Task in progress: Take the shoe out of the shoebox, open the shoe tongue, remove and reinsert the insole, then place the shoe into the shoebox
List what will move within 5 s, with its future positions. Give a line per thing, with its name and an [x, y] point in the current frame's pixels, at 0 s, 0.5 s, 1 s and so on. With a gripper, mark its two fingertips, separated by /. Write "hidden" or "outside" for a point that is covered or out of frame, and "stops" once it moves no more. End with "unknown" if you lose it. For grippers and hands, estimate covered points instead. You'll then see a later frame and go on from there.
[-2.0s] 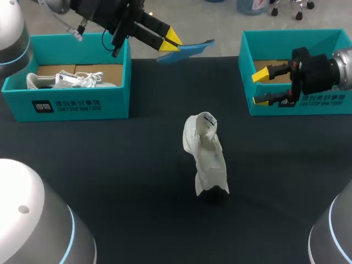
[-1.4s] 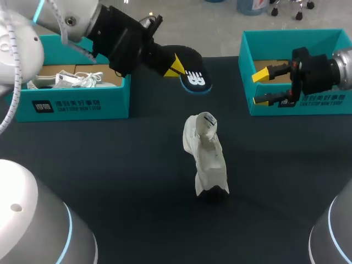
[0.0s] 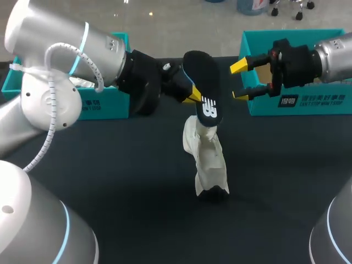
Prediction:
black and blue insole: [203, 87] [216, 87] [218, 89] [220, 93] [218, 100] [215, 105] [212, 106] [210, 108] [213, 106] [216, 105] [219, 104]
left gripper: [203, 101]/[199, 103] [215, 101]/[211, 103] [217, 104]/[212, 106] [213, 95]/[194, 107] [213, 84]/[182, 101] [215, 76]/[179, 91] [218, 73]/[179, 81] [221, 69]/[180, 73] [224, 67]/[184, 74] [227, 66]/[188, 74] [225, 65]/[187, 78]
right gripper: [230, 70]/[233, 96] [222, 68]/[225, 89] [221, 76]/[222, 80] [222, 80]/[223, 83] [220, 85]/[221, 88] [216, 89]/[217, 92] [213, 91]/[214, 94] [211, 93]/[212, 96] [213, 92]/[215, 95] [216, 91]/[218, 94] [220, 90]/[222, 93]

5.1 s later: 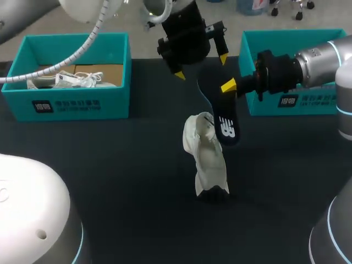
black and blue insole: [221, 104] [223, 104] [224, 104] [231, 92] [232, 90] [229, 91] [226, 93] [225, 94] [224, 97] [222, 98] [220, 95]
left gripper: [223, 65]/[185, 80] [216, 65]/[183, 84] [213, 64]/[184, 86] [210, 68]/[187, 92] [212, 66]/[196, 92] [214, 74]/[205, 92] [218, 78]/[213, 89] [220, 81]/[216, 87] [221, 83]/[218, 86] [219, 83]/[216, 85] [217, 81]/[215, 83]
right gripper: [221, 90]/[223, 93] [224, 90]/[225, 94] [225, 90]/[227, 93] [233, 78]/[234, 81] [234, 76]/[235, 79] [230, 77]/[232, 80] [227, 79]/[229, 82] [226, 80]/[227, 83] [227, 79]/[228, 88] [236, 73]/[237, 94] [245, 69]/[245, 97]

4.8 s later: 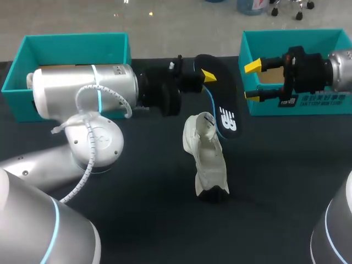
black and blue insole: [219, 95] [220, 95] [220, 95] [219, 97] [216, 103] [213, 102] [209, 102] [206, 101] [203, 102] [200, 110] [198, 127]
left gripper: [217, 80]/[215, 83] [217, 81]/[215, 84] [217, 81]/[215, 84] [216, 83]/[214, 86] [215, 89]/[213, 92] [211, 89]/[210, 92] [208, 90]/[207, 93] [206, 93]/[205, 96] [206, 101]/[205, 104] [203, 113]/[203, 116] [199, 131]/[198, 134]
right gripper: [245, 69]/[245, 97] [245, 69]/[245, 97] [256, 77]/[262, 102] [265, 82]/[275, 106] [269, 84]/[281, 107] [278, 94]/[291, 118] [287, 104]/[301, 128] [292, 111]/[307, 134] stops

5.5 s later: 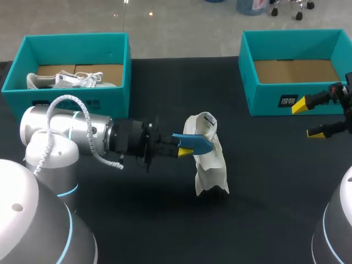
black and blue insole: [195, 144] [197, 142] [197, 141] [198, 141] [201, 140] [203, 141] [208, 143] [210, 145] [211, 147] [211, 149] [211, 150]
left gripper: [194, 148]/[194, 151] [195, 146]/[195, 149] [196, 145]/[195, 148] [197, 145]/[197, 148] [200, 145]/[199, 148] [203, 146]/[202, 148] [206, 148]/[206, 151] [209, 149]/[208, 153] [210, 151]/[209, 154] stops

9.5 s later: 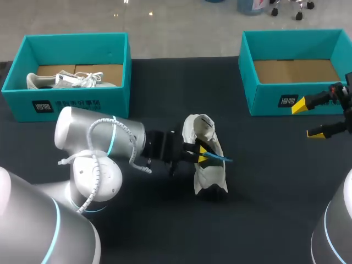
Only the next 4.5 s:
left gripper: [211, 155]/[210, 158] [216, 147]/[214, 164] [213, 155]/[211, 160] [208, 156]/[207, 160] [209, 153]/[208, 162] [209, 154]/[207, 162] [208, 156]/[207, 159] [210, 154]/[209, 162] [210, 154]/[209, 164] [207, 157]/[206, 160]

